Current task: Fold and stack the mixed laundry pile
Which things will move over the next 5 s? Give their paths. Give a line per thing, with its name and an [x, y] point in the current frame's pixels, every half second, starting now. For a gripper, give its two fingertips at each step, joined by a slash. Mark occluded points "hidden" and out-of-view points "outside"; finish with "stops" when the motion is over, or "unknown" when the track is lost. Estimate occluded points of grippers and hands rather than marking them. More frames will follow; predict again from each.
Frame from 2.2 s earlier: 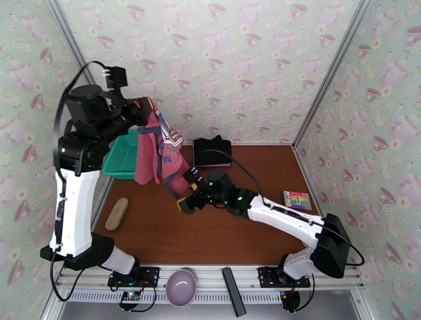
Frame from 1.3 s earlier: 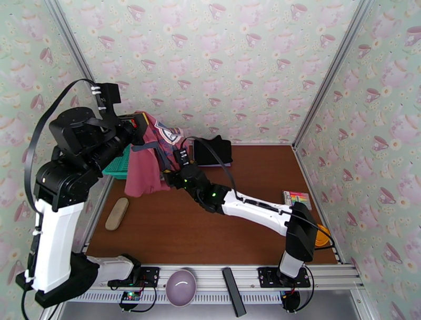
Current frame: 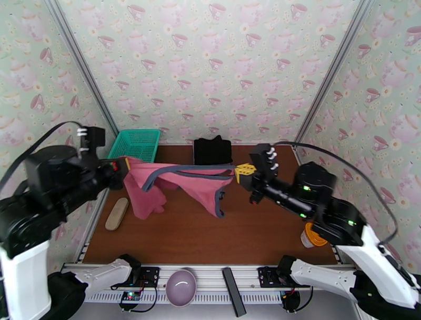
pink tank top with dark trim: [177, 186] [190, 218] [199, 215] [207, 212] [214, 209] stops
left gripper: [130, 167]/[128, 169] [167, 177]/[166, 179] [173, 192]/[175, 195] [180, 206]/[184, 210] [185, 219]/[190, 223] [183, 222]/[188, 226] [182, 225]/[186, 229] [181, 225]/[186, 228] [179, 223]/[187, 227] [181, 226]/[188, 230] [182, 226]/[189, 232]
right gripper: [234, 170]/[235, 172] [246, 174]/[247, 176] [250, 176]/[253, 178] [253, 179]/[259, 180] [256, 181]/[265, 182] [256, 183]/[265, 184] stops

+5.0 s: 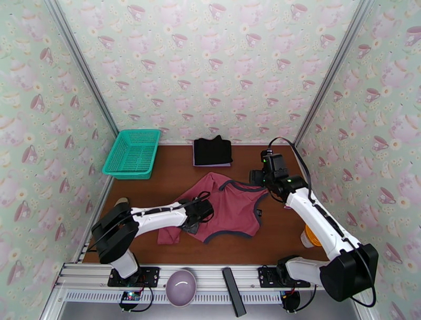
pink tank top with dark trim: [214, 209] [214, 209] [206, 205] [198, 202] [202, 197] [208, 193] [211, 190] [211, 190] [211, 191] [208, 192] [206, 194]
left gripper: [182, 226]/[189, 232] [184, 227]/[185, 228] [182, 195]/[184, 196] [181, 162]/[183, 163] [174, 172]/[178, 173] [165, 192]/[173, 193] [158, 207]/[166, 209] [152, 214]/[158, 218] [147, 219]/[151, 225] [145, 218]/[148, 221] [143, 217]/[145, 218]
right gripper: [256, 185]/[265, 186] [256, 185]/[265, 186] [253, 190]/[262, 191] [251, 194]/[260, 195] [255, 184]/[262, 185] [261, 171]/[265, 172] [258, 171]/[261, 171] [240, 192]/[246, 190] [225, 211]/[234, 207] [223, 221]/[231, 217] [220, 230]/[228, 226]

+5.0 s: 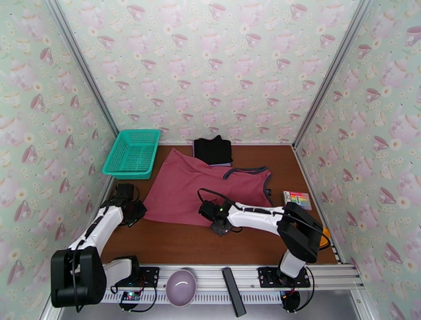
pink tank top with dark trim: [206, 194] [206, 195] [206, 200] [206, 203] [205, 200] [206, 200] [206, 200] [207, 200] [207, 201] [207, 206] [207, 211]
left gripper: [143, 217]/[145, 218] [143, 216]/[144, 217] [143, 217]/[144, 218] [144, 213]/[146, 214] [148, 197]/[149, 198] [151, 196]/[152, 197] [153, 199]/[154, 200] [155, 203]/[156, 204] [154, 207]/[156, 208] [152, 199]/[154, 203] [150, 192]/[152, 197]
right gripper: [220, 230]/[228, 226] [221, 235]/[226, 232] [223, 242]/[225, 241] [225, 242]/[227, 241] [225, 228]/[227, 227] [225, 225]/[226, 223] [223, 224]/[225, 222] [221, 225]/[223, 224] [222, 228]/[224, 227] [231, 220]/[236, 219] [241, 213]/[248, 211]

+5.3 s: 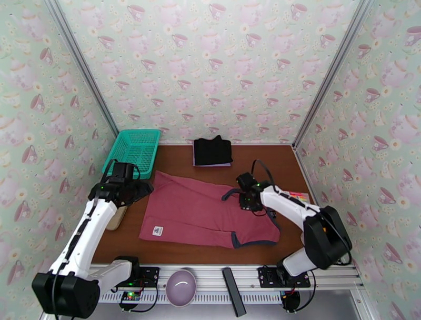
pink tank top with dark trim: [207, 214] [212, 211] [221, 207] stops
left gripper: [149, 187]/[151, 194] [151, 182]/[153, 190] [152, 180]/[154, 187] [159, 176]/[163, 179] [165, 174]/[172, 172] stops
right gripper: [247, 208]/[255, 207] [256, 199]/[264, 198] [262, 191]/[270, 190] [261, 189]/[270, 189] [259, 188]/[267, 189] [249, 190]/[257, 189] [240, 191]/[247, 188] [235, 192]/[240, 188] [234, 192]/[239, 187] [232, 192]/[237, 187] [232, 190]/[234, 188]

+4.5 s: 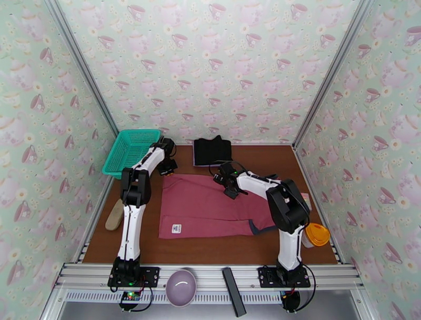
left gripper: [168, 175]/[170, 174] [168, 175]/[170, 174] [166, 177]/[168, 176] [166, 189]/[168, 189] [167, 197]/[173, 195] [166, 195]/[174, 193] [168, 197]/[175, 195] [165, 194]/[171, 191] [163, 190]/[168, 188] [163, 186]/[168, 183] [163, 188]/[168, 184]
right gripper: [232, 192]/[237, 187] [232, 190]/[234, 188] [234, 188]/[236, 186] [237, 193]/[239, 192] [239, 196]/[243, 193] [240, 191]/[245, 187] [234, 191]/[241, 189] [211, 203]/[217, 199] [189, 214]/[194, 208] [169, 222]/[173, 214] [159, 233]/[162, 225]

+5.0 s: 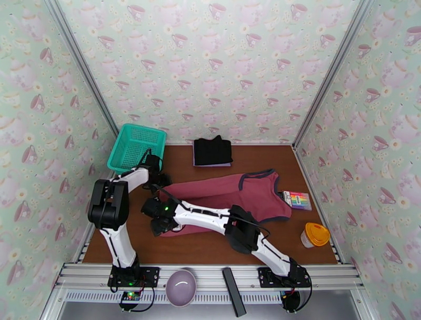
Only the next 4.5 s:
left gripper: [163, 188]/[168, 184] [162, 178]/[168, 174] [161, 181]/[166, 177] [159, 185]/[164, 180] [160, 193]/[165, 189] [161, 200]/[167, 198] [162, 199]/[165, 198] [165, 195]/[167, 195] [170, 190]/[172, 189] [175, 185]/[177, 184]
right gripper: [159, 233]/[162, 225] [160, 233]/[162, 225] [167, 235]/[170, 229] [175, 236]/[177, 234] [176, 237]/[178, 235] [175, 238]/[176, 236] [165, 239]/[167, 237] [166, 237]/[168, 235] [174, 231]/[176, 229] [181, 226]/[183, 224]

